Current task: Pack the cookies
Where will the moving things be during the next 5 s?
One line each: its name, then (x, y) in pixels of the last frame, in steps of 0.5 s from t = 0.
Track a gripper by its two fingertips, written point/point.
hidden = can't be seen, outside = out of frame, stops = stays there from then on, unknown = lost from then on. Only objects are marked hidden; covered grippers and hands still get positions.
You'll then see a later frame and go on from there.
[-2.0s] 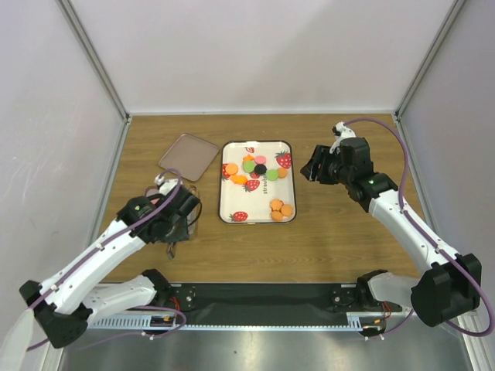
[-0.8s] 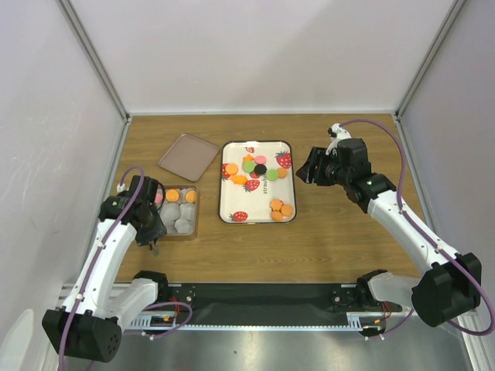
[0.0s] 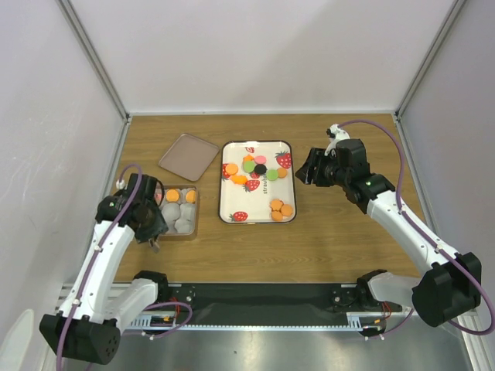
metal tongs: (155, 230) (216, 221) (251, 226) (257, 231) (257, 234) (257, 234) (255, 231) (223, 226) (179, 231) (167, 237) (169, 236)
robot's left gripper: (151, 237)/(162, 232) (211, 221)/(225, 222) (243, 231)/(256, 236) (246, 237)/(259, 242) (246, 240)/(258, 245) (246, 240)/(256, 245) (243, 236)/(251, 240) (223, 226)/(231, 228) (170, 234)/(179, 232) (163, 246)/(171, 242) (164, 245)/(173, 241)
robot's right gripper: (297, 173)/(309, 174) (304, 170)/(318, 172) (309, 168)/(323, 170) (309, 168)/(323, 170) (309, 168)/(323, 170) (309, 169)/(323, 171) (309, 169)/(323, 171) (308, 169)/(322, 171) (306, 170)/(320, 172) stops

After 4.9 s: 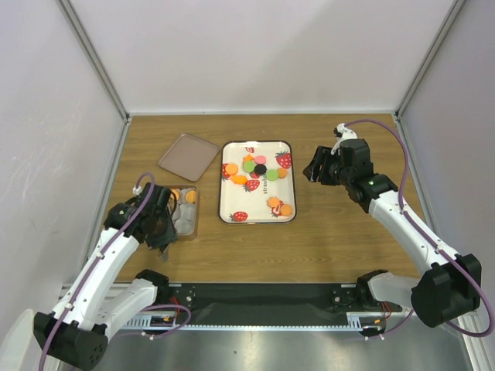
metal tongs: (169, 236) (169, 235) (188, 219) (242, 225) (252, 225) (255, 223) (257, 223) (257, 222) (250, 220) (201, 225) (179, 241)
robot's left gripper: (164, 244)/(173, 241) (161, 245)/(176, 240) (178, 223)/(193, 221) (231, 228)/(245, 233) (240, 228)/(253, 235) (243, 225)/(255, 231) (245, 226)/(257, 233) (248, 227)/(257, 232) (244, 223)/(252, 227) (186, 227)/(195, 228) (170, 249)/(179, 248)

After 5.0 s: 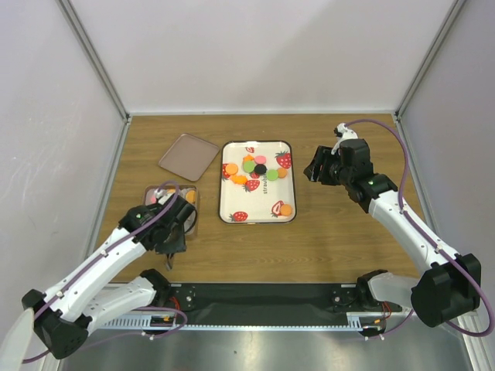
metal tongs: (177, 242) (180, 235) (178, 228) (212, 215) (262, 225) (269, 227) (269, 228) (268, 228) (270, 232) (268, 233) (263, 224)
robot's left gripper: (171, 250)/(180, 249) (173, 246)/(184, 244) (170, 240)/(184, 239) (207, 216)/(221, 219) (252, 228)/(264, 235) (257, 230)/(269, 237) (258, 231)/(268, 237) (257, 232)/(267, 238) (257, 235)/(267, 241) (256, 236)/(265, 242) (254, 233)/(262, 238)

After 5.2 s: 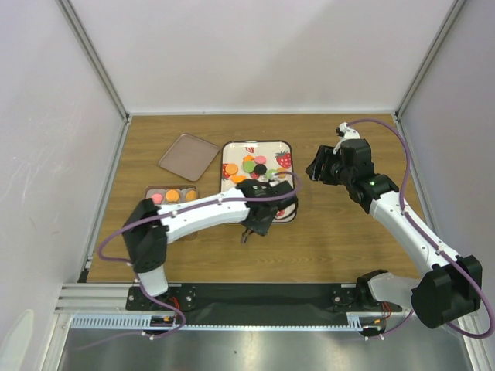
metal tongs: (261, 221) (205, 227) (174, 242) (175, 245) (176, 248) (176, 249) (177, 250) (177, 250) (177, 250) (177, 250) (179, 242)
robot's left gripper: (250, 226)/(257, 230) (199, 231)/(207, 232) (169, 246)/(178, 245) (169, 255)/(177, 254) (169, 256)/(178, 256) (170, 257)/(179, 257) stops

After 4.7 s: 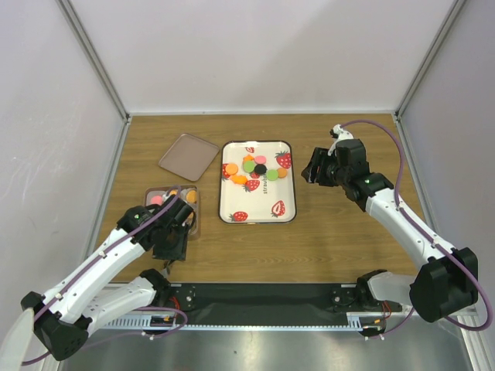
metal tongs: (177, 250) (180, 238) (188, 212) (283, 197) (340, 214) (348, 218) stops
robot's left gripper: (170, 258)/(182, 259) (170, 249)/(183, 249) (181, 215)/(193, 216) (277, 197)/(289, 202) (332, 222)/(344, 230) (336, 223)/(349, 234) (336, 220)/(352, 233) (334, 217)/(354, 233) (319, 185)/(343, 197) (236, 166)/(254, 166) (169, 153)/(181, 145)
robot's right gripper: (303, 173)/(316, 174) (303, 173)/(316, 174) (304, 172)/(317, 174) (339, 138)/(355, 143) (367, 150)/(384, 157) (368, 165)/(384, 172) (376, 179)/(393, 186) (388, 182)/(405, 190) (381, 168)/(399, 176) (337, 139)/(352, 146) (312, 143)/(326, 148)

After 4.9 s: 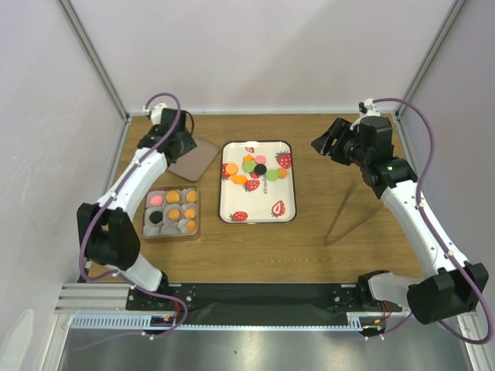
square brown tin lid: (189, 157) (189, 157) (189, 157) (189, 157) (189, 157) (189, 153) (192, 144) (217, 145) (240, 179) (248, 191) (250, 190)
robot's left gripper: (176, 153)/(189, 145) (158, 161)/(166, 153) (157, 168)/(164, 160) (160, 173)/(166, 166) (162, 171)/(163, 170) (162, 167)/(162, 167) (161, 154)/(161, 154) (182, 150)/(182, 150) (208, 174)/(208, 174) (217, 180)/(217, 180) (220, 177)/(220, 177)
robot's right gripper: (313, 143)/(327, 148) (309, 150)/(321, 154) (308, 149)/(320, 153) (308, 149)/(320, 153) (308, 149)/(320, 153) (308, 149)/(319, 153) (305, 150)/(316, 153) (296, 152)/(312, 156) (276, 161)/(293, 162) (258, 176)/(274, 174) (257, 177)/(264, 177)

